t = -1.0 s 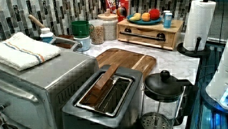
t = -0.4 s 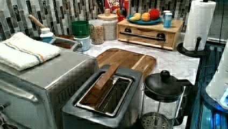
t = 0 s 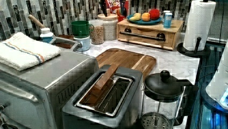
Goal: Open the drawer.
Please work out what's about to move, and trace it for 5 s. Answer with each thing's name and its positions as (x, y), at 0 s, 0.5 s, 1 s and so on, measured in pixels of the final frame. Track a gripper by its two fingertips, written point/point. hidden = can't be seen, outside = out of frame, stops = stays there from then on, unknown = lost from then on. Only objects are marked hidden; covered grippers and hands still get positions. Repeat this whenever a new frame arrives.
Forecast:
robot gripper: (106, 16)/(123, 13) (116, 22)/(126, 17) (125, 25)/(131, 18) (133, 24)/(139, 18) (131, 24)/(138, 18) (127, 28)/(134, 21) (130, 38)/(136, 31) (136, 45)/(142, 38) (137, 46)/(143, 39) (135, 46)/(142, 39) (128, 49)/(137, 43)

